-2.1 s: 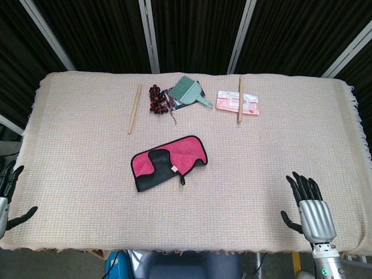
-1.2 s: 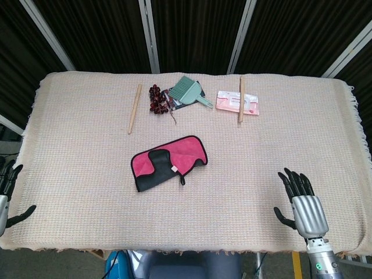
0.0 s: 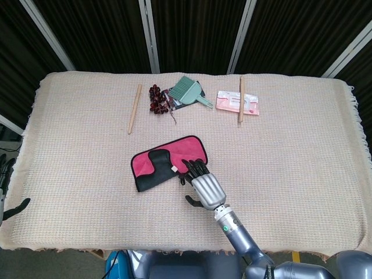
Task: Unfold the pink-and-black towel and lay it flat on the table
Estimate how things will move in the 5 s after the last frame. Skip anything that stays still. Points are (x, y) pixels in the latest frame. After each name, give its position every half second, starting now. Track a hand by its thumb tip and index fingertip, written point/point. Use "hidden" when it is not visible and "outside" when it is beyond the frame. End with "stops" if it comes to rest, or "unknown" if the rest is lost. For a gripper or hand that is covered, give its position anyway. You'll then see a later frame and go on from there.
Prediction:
right robot hand: (187, 196)/(179, 176) (180, 195)/(176, 178) (181, 190)/(178, 174) (183, 187)/(181, 174) (185, 185)/(183, 175) (185, 181)/(185, 169) (187, 179)/(186, 170) (185, 180)/(182, 174) (184, 180)/(182, 173) (184, 179)/(183, 174) (185, 177)/(185, 173)

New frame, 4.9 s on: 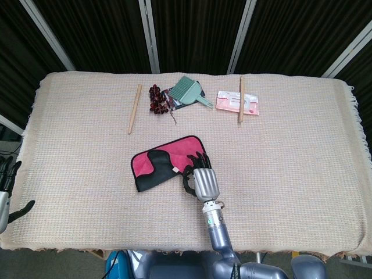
pink-and-black towel: (169, 162) (168, 162) (168, 162) (165, 155) (171, 145) (183, 139) (181, 139) (180, 140) (181, 140) stops
left robot hand: (34, 201)/(21, 162) (34, 202)/(21, 162) (38, 202)/(27, 162) (56, 194)/(45, 154) (83, 177)/(72, 139) (109, 156)/(98, 121) (134, 147)/(126, 121) (147, 145)/(142, 121) (158, 143)/(156, 120) (164, 144)/(164, 124) (171, 150)/(173, 129)
right robot hand: (185, 178)/(185, 174) (187, 172)/(187, 169) (197, 152)/(196, 148) (198, 128)/(197, 123) (197, 112)/(196, 107) (201, 104)/(200, 98) (198, 105)/(197, 99) (197, 105)/(196, 99) (197, 106)/(196, 100) stops

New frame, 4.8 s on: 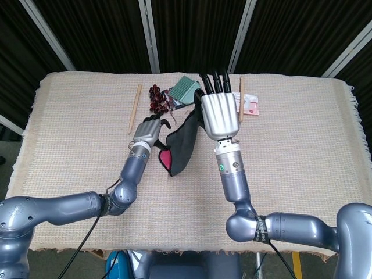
pink-and-black towel: (181, 142) (182, 144) (182, 144) (183, 144) (183, 141) (191, 127) (201, 110) (211, 101) (206, 124) (199, 139) (199, 148)
left robot hand: (169, 148)/(170, 128) (176, 152)/(177, 131) (170, 152)/(173, 134) (166, 151)/(170, 137) (163, 148)/(167, 131) (161, 124)/(163, 114) (170, 108)/(172, 95) (183, 105)/(185, 92) (172, 137)/(174, 126) (160, 160)/(160, 151) (162, 174)/(162, 166)
right robot hand: (197, 109)/(196, 103) (198, 109)/(198, 103) (200, 110)/(199, 104) (201, 110)/(200, 105) (208, 110)/(207, 105) (228, 106)/(228, 101) (239, 90)/(239, 85) (242, 86)/(242, 81) (242, 120)/(242, 116) (245, 147)/(245, 143) (254, 160)/(254, 155)

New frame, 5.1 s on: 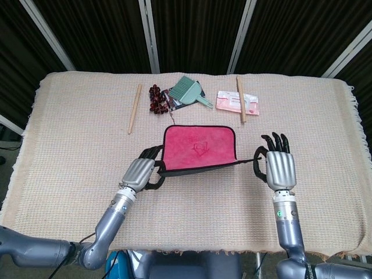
pink-and-black towel: (199, 150) (198, 161) (196, 170) (193, 177) stops
left robot hand: (163, 177)/(163, 169) (162, 191)/(162, 184) (159, 204)/(161, 190) (154, 218)/(162, 186) (141, 225)/(149, 185) (113, 221)/(116, 178) (94, 218)/(94, 173) (92, 216)/(91, 171) stops
right robot hand: (256, 162)/(256, 157) (262, 174)/(262, 170) (263, 185)/(264, 175) (266, 193)/(268, 168) (268, 199)/(270, 169) (263, 206)/(257, 183) (256, 220)/(243, 201) (245, 230)/(230, 213) (235, 233)/(221, 214) (232, 236)/(217, 217) (234, 241)/(219, 220)

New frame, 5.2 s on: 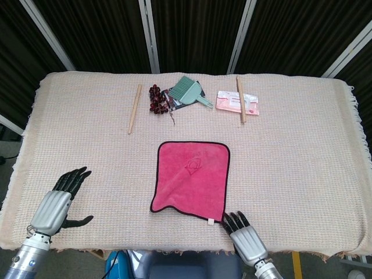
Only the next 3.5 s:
left robot hand: (93, 216)/(91, 171) (94, 216)/(92, 171) (95, 217)/(93, 172) (95, 218)/(94, 173) (95, 218)/(94, 173) (95, 218)/(94, 173) (95, 218)/(94, 173) (83, 215)/(79, 171)
right robot hand: (235, 243)/(221, 222) (229, 239)/(214, 216) (226, 236)/(211, 211) (229, 237)/(214, 214) (234, 240)/(219, 218) (238, 241)/(223, 219) (237, 241)/(223, 217) (252, 225)/(244, 197)

